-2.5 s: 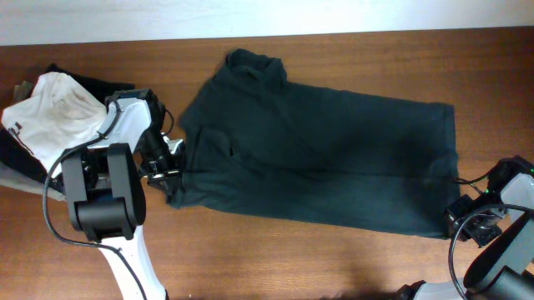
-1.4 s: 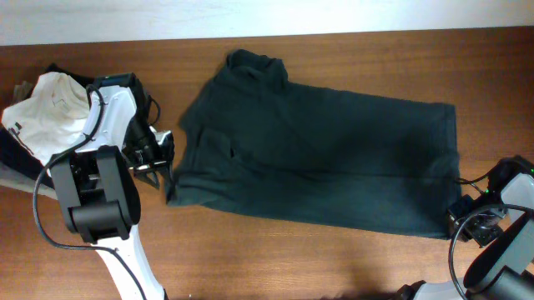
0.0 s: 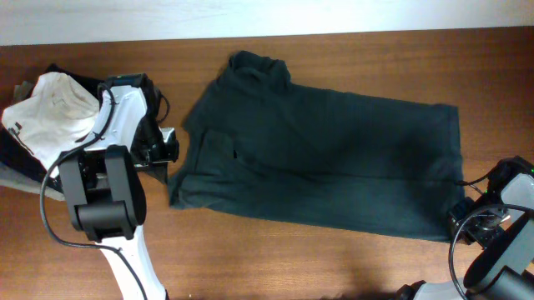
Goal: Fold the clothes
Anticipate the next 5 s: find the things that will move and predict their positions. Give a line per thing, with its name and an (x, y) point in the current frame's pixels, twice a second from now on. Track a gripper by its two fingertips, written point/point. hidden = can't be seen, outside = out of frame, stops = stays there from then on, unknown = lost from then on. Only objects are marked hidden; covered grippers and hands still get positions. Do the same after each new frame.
robot's left gripper: (164, 183)/(164, 183) (145, 183)/(169, 181) (168, 200)/(181, 199) (172, 198)/(172, 198) (159, 197)/(175, 195) (177, 202)/(183, 201) (158, 188)/(158, 188) (155, 183)/(155, 183) (155, 183)/(155, 183) (150, 181)/(150, 181) (140, 176)/(161, 175)
robot's right gripper: (456, 239)/(458, 242) (456, 239)/(458, 241) (455, 237)/(459, 242) (455, 237)/(460, 241) (456, 237)/(460, 241) (456, 237)/(460, 241) (457, 238)/(461, 242) (449, 236)/(461, 248) (434, 238)/(441, 246) (444, 242)/(444, 242) (447, 235)/(455, 243)

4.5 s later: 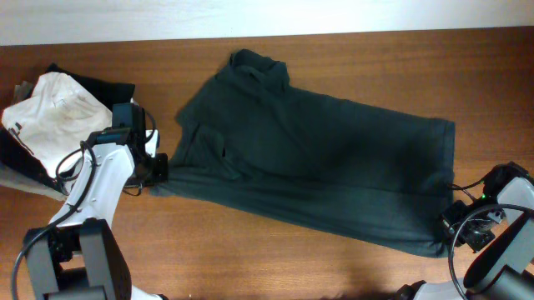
robot's left gripper: (150, 181)/(150, 181) (140, 176)/(161, 175) (208, 133)/(225, 140) (228, 153)/(239, 159) (232, 158)/(232, 158) (257, 136)/(257, 136) (270, 148)/(274, 152) (229, 125)/(247, 135) (209, 120)/(229, 127) (216, 50)/(239, 61) (177, 77)/(208, 90)
robot's right gripper: (444, 242)/(444, 242) (447, 235)/(455, 243) (452, 186)/(461, 196) (448, 182)/(458, 194) (448, 183)/(458, 194) (450, 185)/(460, 196) (451, 185)/(461, 197) (450, 185)/(461, 198) (453, 175)/(464, 187) (416, 124)/(436, 132) (430, 157)/(444, 169)

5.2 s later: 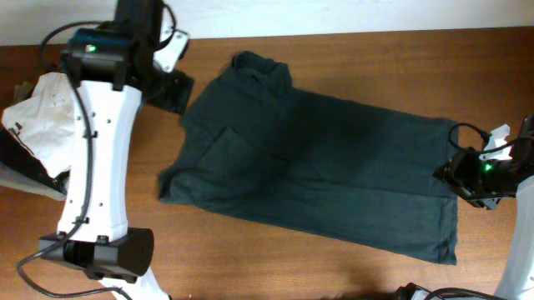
dark green t-shirt: (314, 165) (314, 165) (314, 165) (313, 165) (317, 170) (321, 176) (313, 179) (303, 182) stops
robot's left gripper: (143, 85)/(180, 97) (177, 162)/(177, 162) (179, 195)/(179, 195) (151, 217)/(152, 216) (150, 189)/(155, 187) (153, 184)/(171, 181) (164, 209)/(164, 209) (128, 219)/(145, 211) (182, 146)/(204, 150) (199, 145)/(216, 151) (204, 152)/(214, 155)
robot's right gripper: (434, 173)/(449, 185) (419, 211)/(420, 211) (411, 225)/(413, 227) (410, 232)/(414, 238) (411, 244)/(411, 244) (426, 240)/(427, 241) (429, 224)/(430, 226) (428, 221)/(432, 227) stops

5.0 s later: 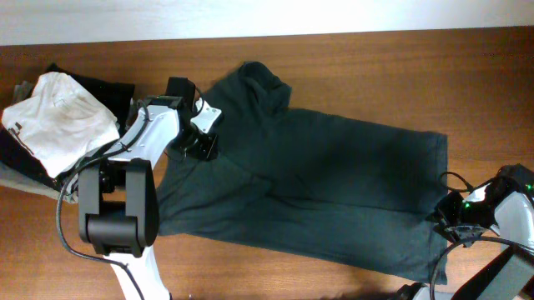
robot's left gripper: (204, 152)/(214, 155) (209, 146)/(209, 146) (216, 132)/(216, 132) (206, 131)/(224, 140) (239, 155)/(254, 166) (258, 170)/(270, 187) (256, 179)/(262, 188) (274, 179)/(274, 179) (271, 184)/(282, 203) (212, 131)/(234, 142) (225, 54)/(251, 67)
robot's right gripper: (427, 218)/(434, 227) (427, 218)/(434, 227) (427, 218)/(434, 227) (427, 218)/(434, 227) (426, 216)/(435, 229) (426, 216)/(435, 229) (426, 216)/(435, 229) (425, 217)/(435, 230) (425, 216)/(435, 229) (420, 204)/(429, 216) (409, 137)/(427, 149)

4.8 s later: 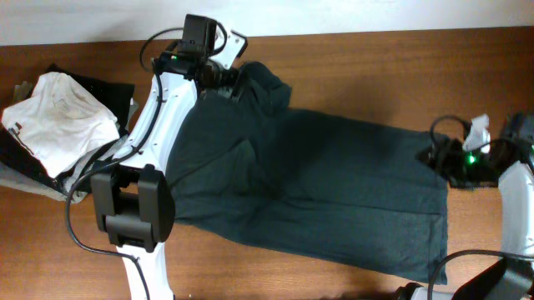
robot's left gripper: (215, 69)/(244, 83) (238, 72)/(255, 80) (249, 80)/(249, 80) (243, 61)/(251, 64) (244, 67)/(256, 72) (241, 61)/(255, 67) (237, 55)/(252, 61) (243, 67)/(243, 67) (236, 59)/(240, 60) (223, 55)/(254, 68) (226, 59)/(246, 67)
robot's right gripper: (417, 155)/(433, 169) (407, 139)/(425, 151) (407, 140)/(425, 152) (415, 143)/(434, 155) (408, 156)/(427, 168) (408, 157)/(427, 170) (407, 159)/(426, 172) (407, 159)/(426, 172) (411, 145)/(431, 157) stops

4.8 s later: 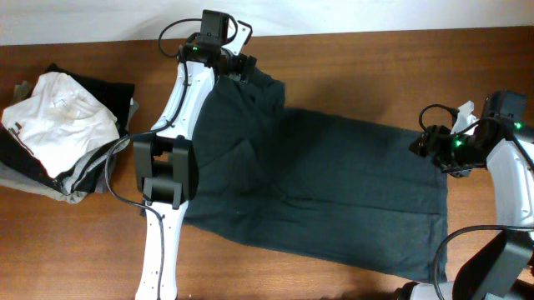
dark green t-shirt: (300, 182) (300, 182) (300, 182) (300, 182) (300, 182) (300, 182) (300, 183) (299, 186) (300, 197) stops
robot's left gripper: (222, 55)/(250, 66) (235, 65)/(239, 67) (238, 44)/(238, 44) (227, 75)/(227, 75) (225, 79)/(225, 79) (225, 81)/(225, 81) (216, 75)/(216, 75) (183, 76)/(183, 76) (188, 117)/(188, 117) (193, 118)/(194, 118) (195, 148)/(195, 148)
robot's right gripper: (410, 147)/(430, 159) (410, 148)/(430, 161) (410, 148)/(430, 161) (415, 132)/(438, 145) (436, 136)/(459, 149) (434, 137)/(437, 138) (449, 139)/(449, 139) (457, 168)/(457, 168) (460, 167)/(460, 167) (467, 151)/(467, 151) (467, 199)/(468, 199)

